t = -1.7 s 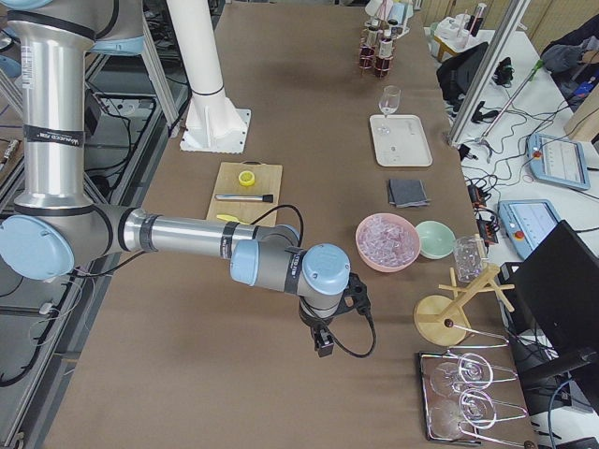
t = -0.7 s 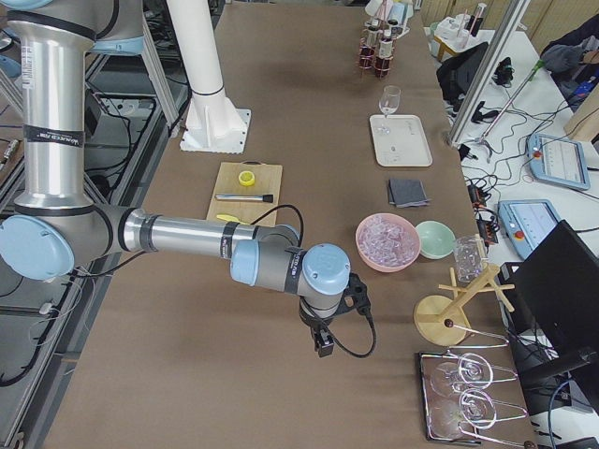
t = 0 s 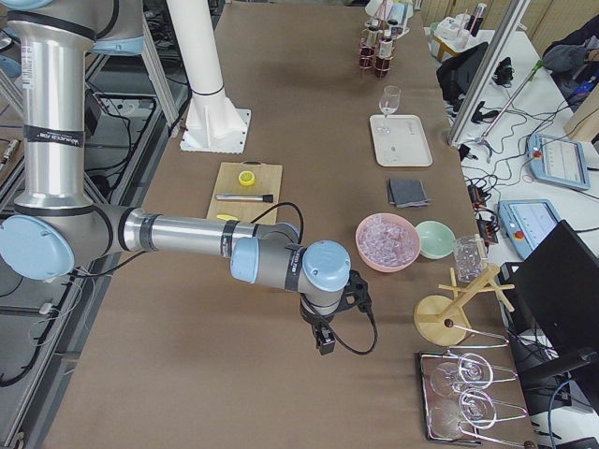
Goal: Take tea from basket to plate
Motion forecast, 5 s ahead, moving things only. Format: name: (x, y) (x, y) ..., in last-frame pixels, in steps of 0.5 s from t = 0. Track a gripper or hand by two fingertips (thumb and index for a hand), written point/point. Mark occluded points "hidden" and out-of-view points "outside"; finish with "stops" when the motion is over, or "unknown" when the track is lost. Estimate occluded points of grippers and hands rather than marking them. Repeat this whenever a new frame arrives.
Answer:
copper wire basket: (376, 51) (376, 51) (376, 51) (376, 51) (376, 51) (376, 51) (376, 51) (376, 51) (376, 51) (374, 49) (362, 41)
tea bottle with white cap: (384, 54) (384, 54) (384, 54) (384, 54) (384, 54) (384, 54) (384, 54) (384, 54) (384, 54) (382, 53) (371, 45)
tea bottle with white cap: (369, 46) (369, 46) (369, 46) (369, 46) (369, 46) (369, 46) (369, 46) (369, 46) (369, 46) (366, 44) (355, 35)
tea bottle with white cap: (386, 41) (386, 41) (386, 41) (386, 41) (386, 41) (386, 41) (386, 41) (386, 41) (386, 41) (384, 39) (374, 30)
robot's left gripper: outside/(338, 0) outside outside outside outside outside outside/(396, 2) outside/(397, 3) (382, 1)/(394, 5) (386, 2)/(391, 3) outside
robot's right gripper: (308, 311)/(321, 345) (308, 316)/(320, 350) (308, 318)/(321, 353) (306, 321)/(319, 355) stops

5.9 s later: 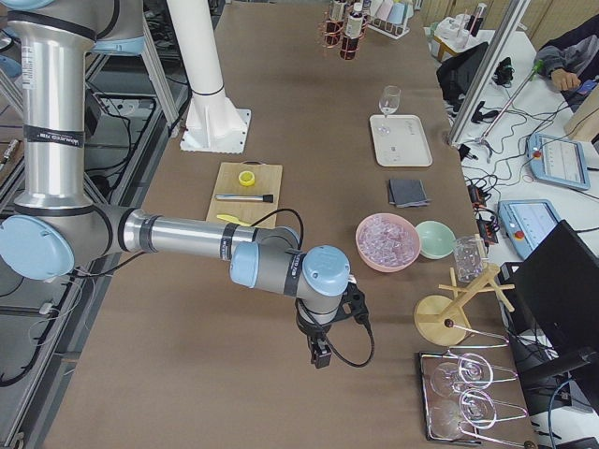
copper wire basket: (342, 27) (337, 56) (332, 82) (326, 94) (329, 100) (318, 108) (310, 114) (307, 117) (304, 120) stops
tea bottle with white cap: (352, 33) (348, 62) (343, 89) (341, 101) (344, 106) (334, 114) (326, 120) (323, 125) (319, 129) stops
tea bottle with white cap: (334, 20) (329, 47) (322, 73) (317, 87) (318, 94) (307, 101) (299, 107) (297, 111) (294, 115) stops
tea bottle with white cap: (358, 14) (354, 39) (348, 63) (339, 77) (337, 80) (326, 87) (319, 93) (317, 98) (314, 102) stops
robot's left gripper: outside outside (338, 30)/(343, 30) (334, 43)/(339, 42) (328, 51)/(334, 50) (317, 60)/(322, 60) (309, 68)/(315, 68) (307, 72)/(312, 72) stops

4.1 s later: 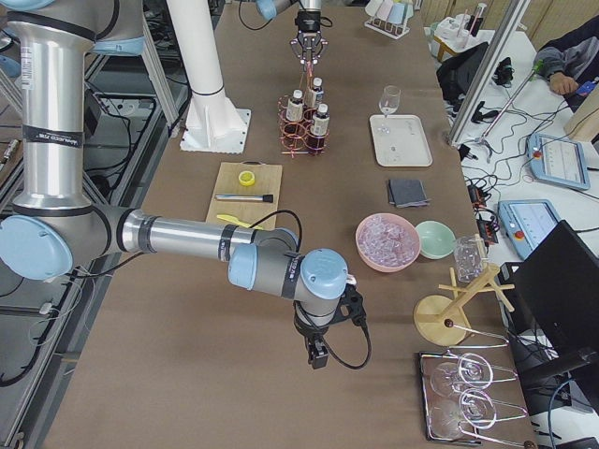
robot's right gripper: (301, 325)/(313, 360) (301, 325)/(313, 360) (301, 325)/(312, 360) (305, 317)/(317, 351) (322, 267)/(333, 297) (338, 205)/(347, 231) (336, 140)/(336, 163) (332, 108)/(326, 127) (338, 96)/(330, 111) (336, 100)/(327, 114) (332, 103)/(324, 115)

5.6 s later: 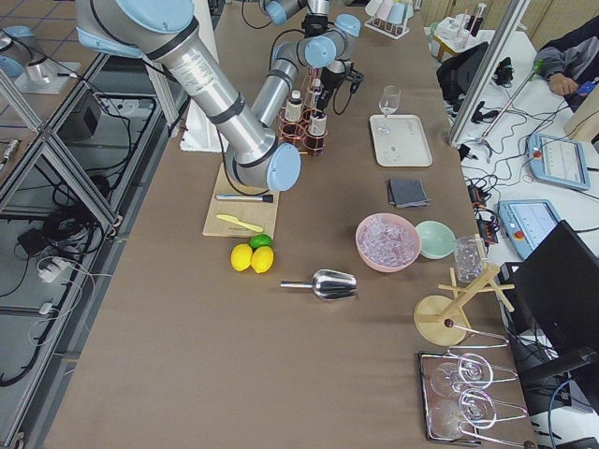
copper wire basket: (303, 121) (303, 121) (303, 121) (303, 121) (305, 118) (307, 113) (310, 109) (321, 95) (338, 76) (354, 62) (369, 50)
tea bottle with white cap: (317, 129) (317, 123) (317, 117) (335, 106) (359, 106) (377, 118) (395, 130) (403, 135) stops
tea bottle with white cap: (293, 115) (293, 115) (293, 115) (293, 115) (294, 112) (297, 108) (300, 103) (312, 89) (329, 69) (345, 55) (362, 44)
tea bottle with white cap: (314, 103) (314, 103) (314, 103) (314, 103) (316, 100) (319, 95) (323, 90) (334, 78) (349, 61) (364, 49) (379, 39)
human hand: (575, 84)/(571, 93) (575, 84)/(571, 93) (575, 84)/(571, 93) (575, 84)/(571, 93) (575, 84)/(571, 93) (575, 84)/(571, 93) (575, 84)/(571, 93) (581, 78)/(579, 87) (592, 68)/(593, 77) outside outside
robot's left gripper: (311, 77)/(317, 77) (311, 77)/(317, 77) (311, 77)/(317, 77) (311, 77)/(317, 77) (312, 77)/(317, 77) (311, 71)/(317, 71) (314, 58)/(320, 59) (331, 36)/(336, 36) (344, 22)/(349, 22) (359, 12)/(364, 12) outside
robot's right gripper: (324, 107)/(318, 117) (318, 110)/(316, 114) (313, 97)/(311, 102) (336, 83)/(334, 88) (377, 75)/(376, 81) (399, 101)/(399, 106) (407, 112)/(407, 118) (412, 116)/(412, 122) (409, 114)/(409, 120) (408, 106)/(410, 120) (401, 90)/(404, 106)

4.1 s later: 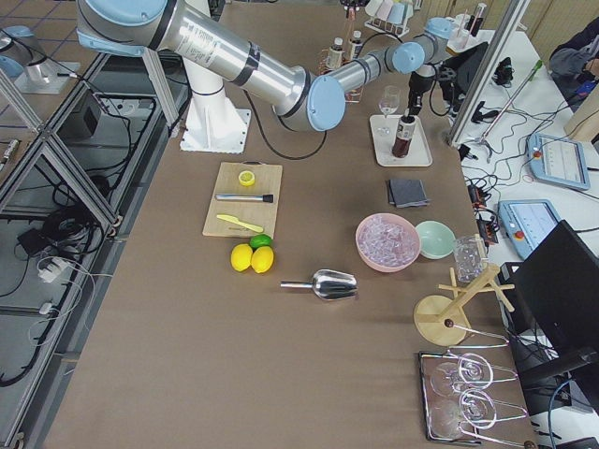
copper wire basket: (343, 71) (358, 59) (373, 47) (378, 44) (382, 43) (385, 44) stops
tea bottle with white cap: (333, 64) (350, 52) (367, 41) (372, 39) (375, 38) (378, 40) (382, 43) (383, 45) stops
tea bottle with white cap: (353, 56) (368, 46) (384, 36) (388, 34) (391, 33) (394, 34) (397, 36) stops
robot's left gripper: (349, 20)/(354, 20) (363, 9)/(368, 9) outside outside outside outside outside outside (397, 0)/(401, 1) stops
robot's right gripper: (408, 114)/(409, 120) (408, 101)/(410, 116) (394, 95)/(398, 112) (357, 141)/(363, 161) (329, 208)/(336, 236) (314, 267)/(320, 300) (305, 293)/(311, 327) (306, 311)/(312, 347) (306, 314)/(312, 350) (305, 316)/(312, 352) (302, 320)/(309, 356)

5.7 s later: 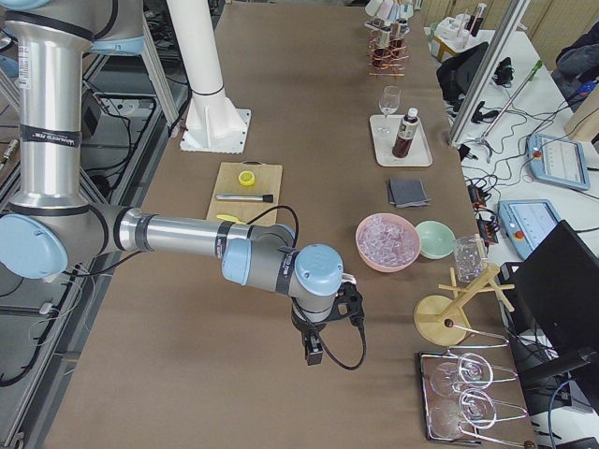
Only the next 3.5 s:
human hand: outside outside outside outside outside outside (554, 65)/(547, 71) (558, 74)/(553, 81)
robot's left gripper: outside outside outside outside outside/(342, 0) stops
robot's right gripper: (302, 319)/(310, 356) (303, 319)/(311, 355) (303, 318)/(311, 354) (306, 311)/(314, 346) stops

